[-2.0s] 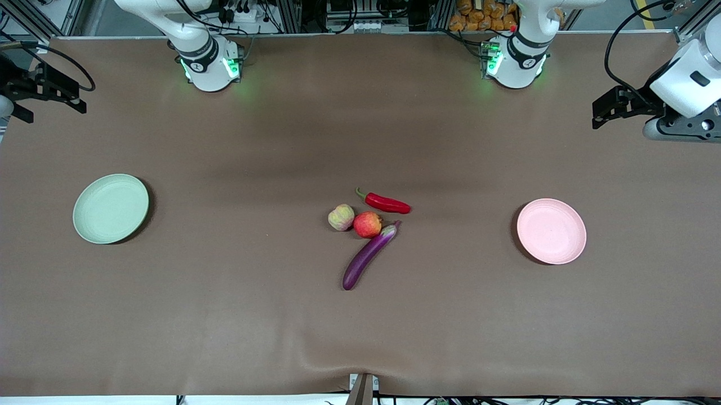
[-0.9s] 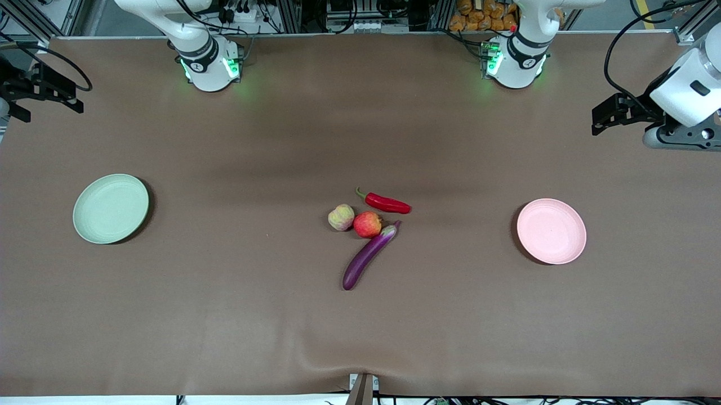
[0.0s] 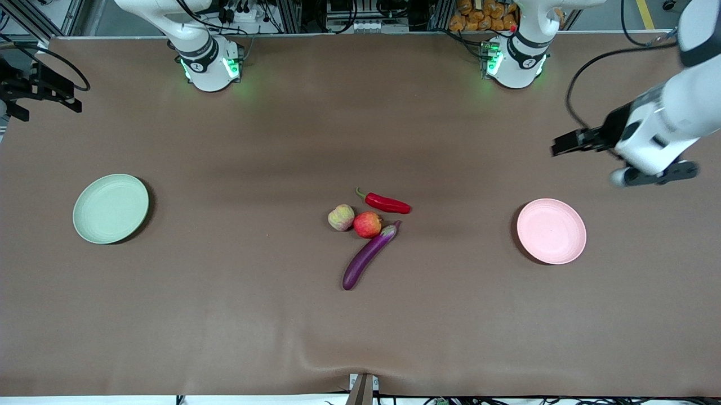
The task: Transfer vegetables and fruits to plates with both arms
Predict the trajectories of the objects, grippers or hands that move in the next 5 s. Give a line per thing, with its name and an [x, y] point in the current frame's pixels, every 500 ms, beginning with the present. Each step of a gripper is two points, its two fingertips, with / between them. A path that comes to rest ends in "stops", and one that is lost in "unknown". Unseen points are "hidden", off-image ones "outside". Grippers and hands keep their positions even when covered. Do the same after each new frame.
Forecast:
purple eggplant: [370, 255] [370, 255] [370, 255] [370, 255] [370, 255] [370, 255] [370, 255] [374, 264] [378, 273] [390, 282] [447, 285]
robot's left gripper: [555, 152]/[595, 147] [469, 172]/[504, 157] [422, 216]/[447, 191] [404, 234]/[430, 214] [354, 263]/[385, 260] [349, 277]/[380, 280] [340, 269]/[370, 274] [345, 272]/[364, 274] [354, 283]/[369, 284] [372, 306]/[385, 304] [438, 321]/[448, 312]
robot's right gripper: [31, 117]/[79, 108] [30, 117]/[79, 108] [30, 116]/[78, 108] [30, 116]/[78, 108] [30, 117]/[78, 109] [27, 116]/[75, 109] [24, 116]/[72, 109] [34, 127]/[80, 120] [71, 157]/[112, 150] [109, 173]/[148, 172] [184, 171]/[215, 188]

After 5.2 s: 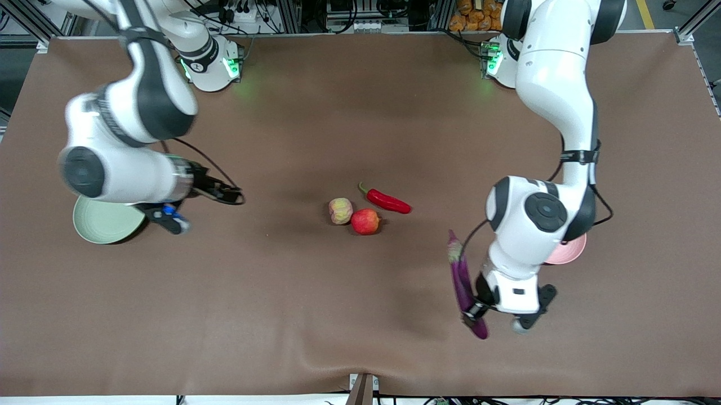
purple eggplant: [465, 286] [521, 286] [546, 263] [566, 237] [563, 235] [555, 238] stops
yellow-green peach: [340, 210] [340, 210] hidden hidden hidden hidden [273, 204] [193, 196] [123, 194] [109, 199] [113, 194]
robot's left gripper: [466, 325]/[476, 315] [522, 318]/[532, 308] [570, 290]/[581, 283] [573, 263]/[583, 257] [558, 261]/[569, 256] [558, 271]/[579, 261] [561, 271]/[586, 258] [515, 246]/[542, 234] [457, 234]/[481, 214] [405, 228]/[421, 202] [393, 224]/[407, 198]
robot's right gripper: [207, 172]/[237, 191] [279, 180]/[308, 193] [315, 197]/[345, 199] [320, 206]/[350, 204] [328, 205]/[354, 203] [319, 210]/[339, 209] [266, 200]/[288, 198] [176, 184]/[198, 183] [108, 186]/[129, 183] [87, 194]/[113, 190] [87, 191]/[114, 185]

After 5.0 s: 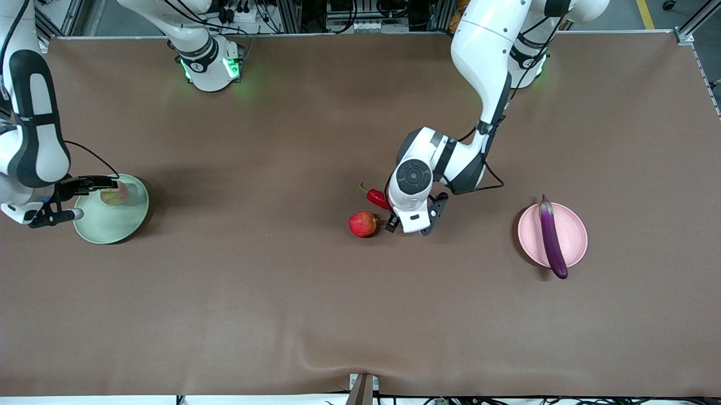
red chili pepper: [385, 200] [386, 201] [386, 202] [413, 193] [480, 199] [531, 206] [549, 215] [537, 224] [533, 230] stops
red pomegranate: [363, 224] [363, 224] [363, 224] [363, 224] [363, 224] [363, 224] [363, 224] [363, 223] [362, 222] [332, 217] [263, 205]
robot's left gripper: [393, 224]/[407, 198] [390, 219]/[404, 195] [395, 216]/[401, 206] [419, 209]/[427, 201] [487, 218]/[497, 212] [551, 227]/[563, 224] [543, 235]/[554, 234] [534, 238]/[553, 236] [534, 248]/[570, 246] [569, 230]/[609, 224] [585, 189]/[629, 184]
robot's right gripper: [88, 191]/[114, 185] [110, 185]/[137, 183] [150, 181]/[177, 185] [206, 179]/[231, 191] [282, 186]/[305, 206] [330, 201]/[346, 226] [351, 209]/[366, 233] [355, 206]/[369, 230] [357, 217]/[368, 235] [339, 209]/[353, 228] [263, 193]/[283, 211]

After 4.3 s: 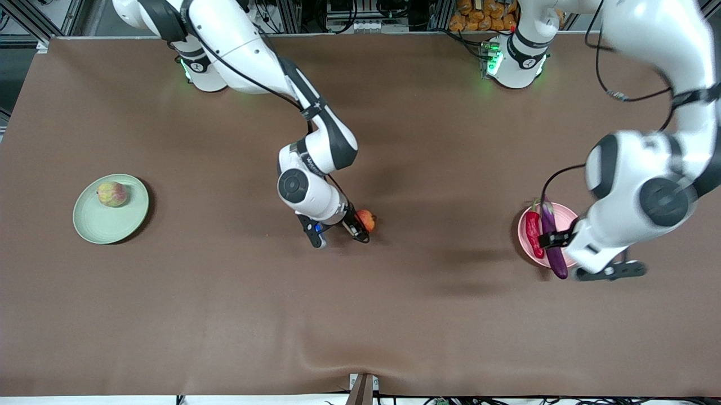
red pomegranate: [362, 222] [293, 210] [224, 199] [159, 191] [128, 196] [127, 203] [133, 206] stops
robot's left gripper: [546, 246]/[585, 241] [581, 207]/[623, 201] [587, 150]/[633, 148] [583, 132]/[630, 136] [590, 133]/[639, 136] [592, 133]/[642, 135] [589, 133]/[638, 136] [590, 133]/[639, 136] [591, 132]/[641, 135] [589, 131]/[639, 135] [582, 130]/[632, 135]
robot's right gripper: [354, 214]/[365, 233] [303, 199]/[319, 218] [211, 189]/[233, 204] [146, 190]/[169, 197] [112, 199]/[134, 202] [104, 205]/[131, 206] [86, 217]/[118, 213] [41, 207]/[82, 193] [1, 144]/[50, 134] [31, 133]/[77, 124] [13, 123]/[63, 116]

